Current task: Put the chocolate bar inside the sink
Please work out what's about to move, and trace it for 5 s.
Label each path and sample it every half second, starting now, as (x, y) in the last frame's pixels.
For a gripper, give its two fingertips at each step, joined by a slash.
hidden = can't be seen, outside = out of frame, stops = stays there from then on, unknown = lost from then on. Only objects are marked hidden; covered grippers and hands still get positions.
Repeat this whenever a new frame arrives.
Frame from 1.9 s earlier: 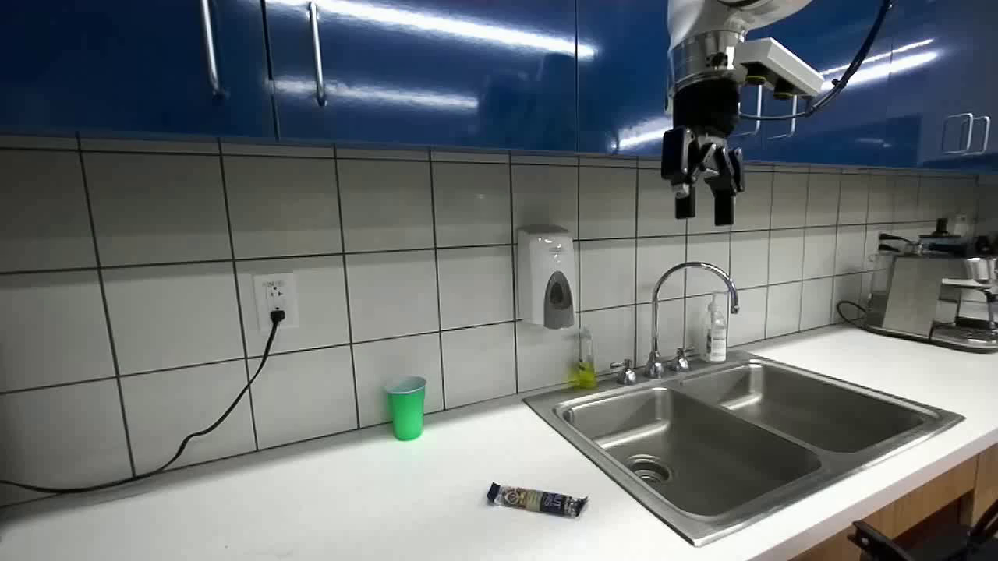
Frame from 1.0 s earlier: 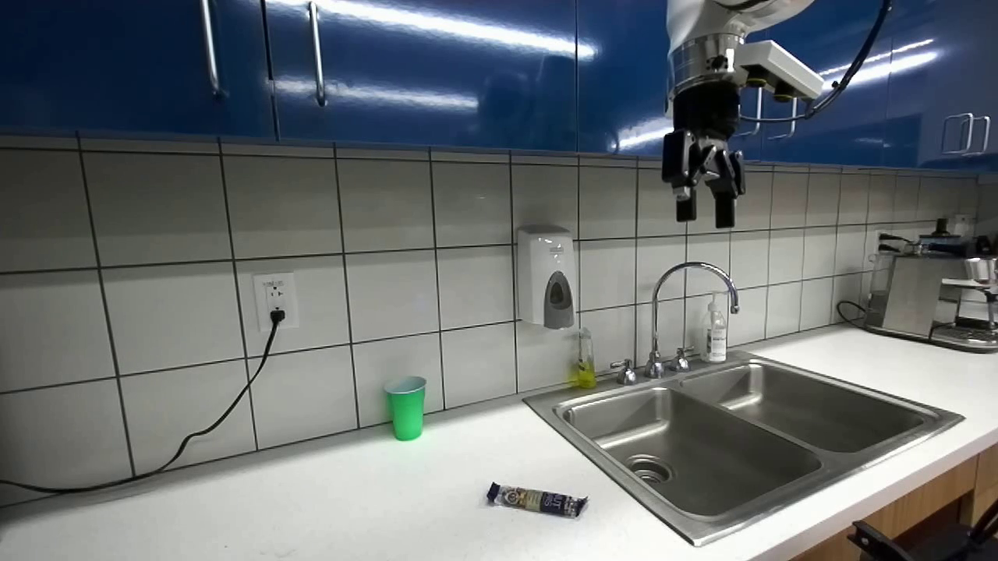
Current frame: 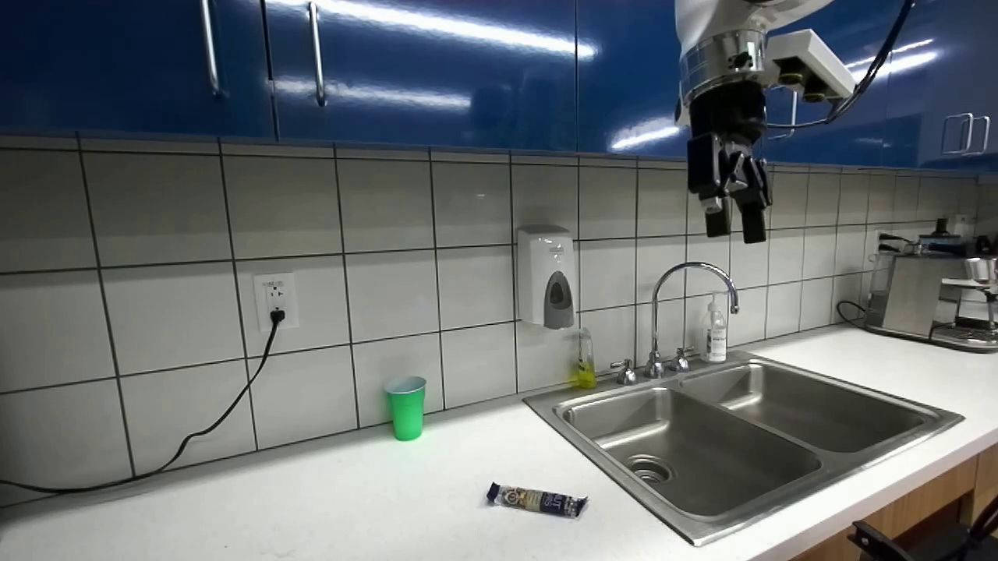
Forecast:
gripper: (751, 243)/(722, 238) (719, 282)/(688, 278) (689, 315)/(659, 318) (658, 352)/(628, 363) (631, 392)/(601, 410) (604, 419)/(572, 440) (576, 438)/(544, 460) (563, 451)/(531, 473) (561, 460)/(529, 482) stops

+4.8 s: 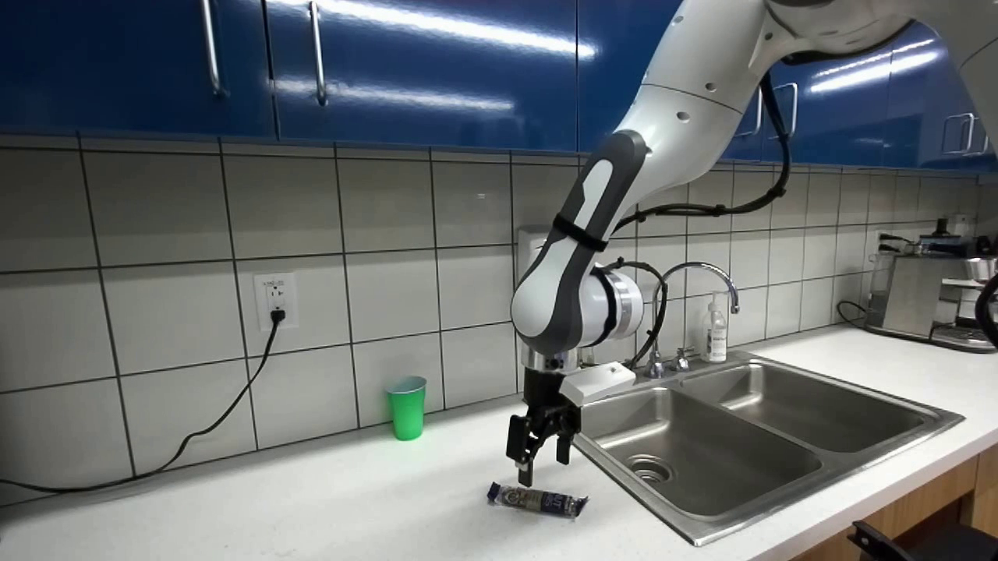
wrapped chocolate bar: (536, 500) (536, 500) (536, 500) (536, 500) (536, 500) (536, 500) (536, 500) (541, 497) (540, 492) (532, 476) (538, 458)
gripper: (559, 461)/(528, 482) (550, 463)/(520, 485) (546, 462)/(522, 486) (538, 466)/(520, 492) (534, 471)/(518, 498) (536, 484)/(522, 512) (536, 482)/(523, 510) (537, 488)/(531, 502) (536, 489)/(531, 500) (528, 472)/(522, 482) (532, 449)/(525, 459)

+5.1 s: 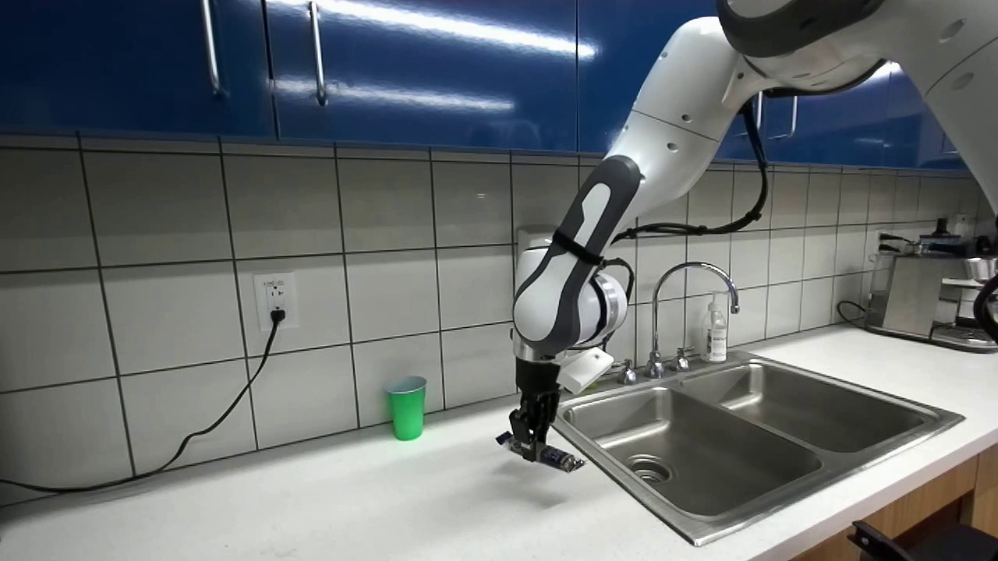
wrapped chocolate bar: (540, 453) (571, 439) (603, 430) (635, 428) (668, 427) (680, 440) (684, 457) (687, 474) (686, 482) (684, 488) (682, 494)
gripper: (537, 449)/(529, 458) (566, 439)/(557, 447) (605, 424)/(594, 430) (645, 418)/(632, 423) (675, 420)/(662, 425) (689, 433)/(675, 437) (693, 452)/(678, 456) (690, 469)/(675, 472) (688, 480)/(673, 483) (688, 486)/(674, 490) (689, 489)/(674, 493)

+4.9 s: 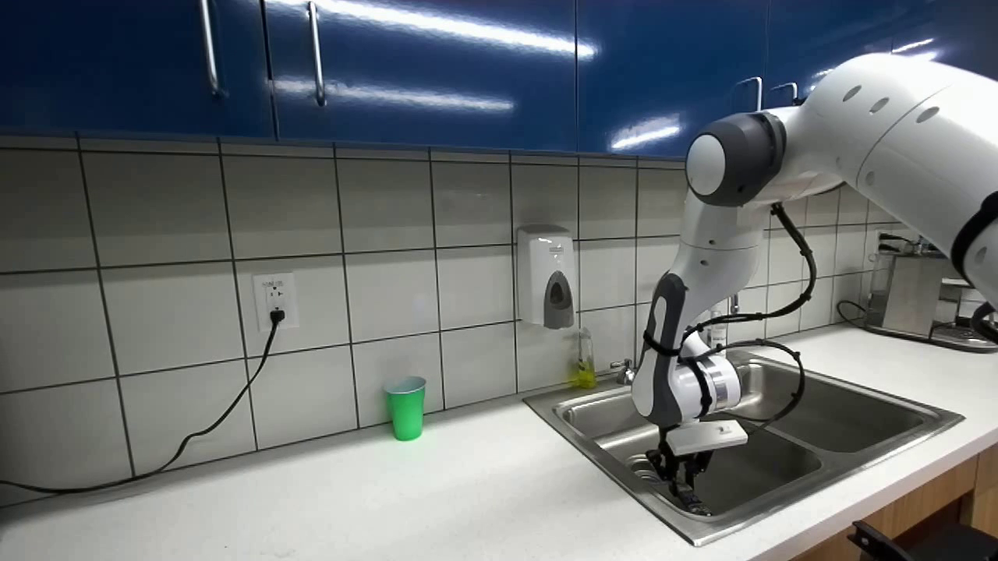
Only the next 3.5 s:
gripper: (689, 489)/(675, 493) (694, 482)/(666, 490) (683, 467)/(646, 478) (670, 447)/(633, 458) (668, 430)/(630, 441) (667, 423)/(629, 437) (679, 429)/(641, 445) (694, 441)/(653, 458)

